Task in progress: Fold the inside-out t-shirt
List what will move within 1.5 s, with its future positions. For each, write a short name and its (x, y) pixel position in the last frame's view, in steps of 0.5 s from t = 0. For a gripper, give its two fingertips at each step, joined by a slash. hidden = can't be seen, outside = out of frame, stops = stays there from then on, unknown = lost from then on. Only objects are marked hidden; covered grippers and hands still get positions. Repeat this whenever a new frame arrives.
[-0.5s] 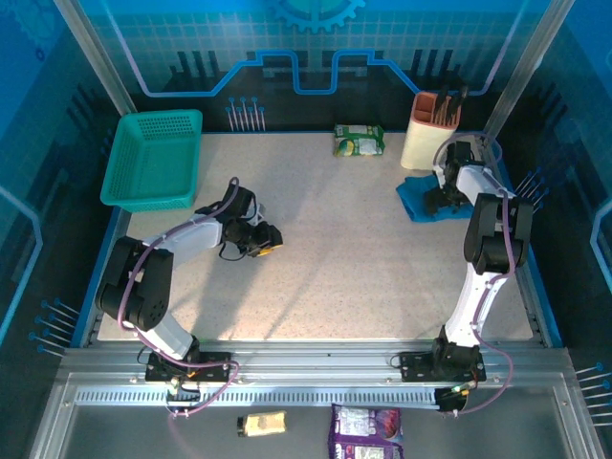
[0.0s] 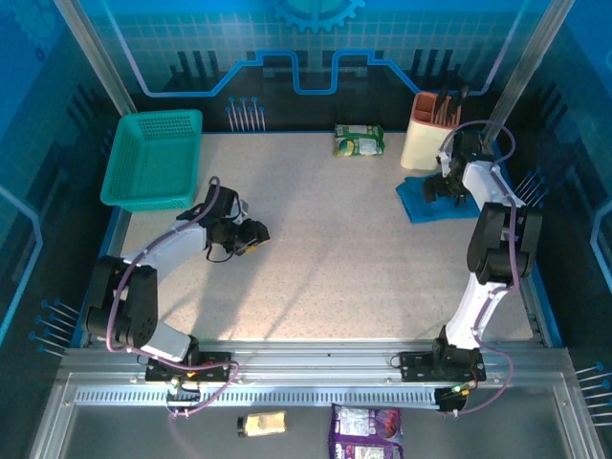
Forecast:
robot's left gripper: (257, 245)/(267, 239) (195, 251)/(228, 240) (189, 233)/(223, 232) (199, 218)/(231, 218)
robot's right gripper: (430, 197)/(460, 192) (410, 229)/(441, 234) (394, 214)/(426, 210) (397, 215)/(429, 212)

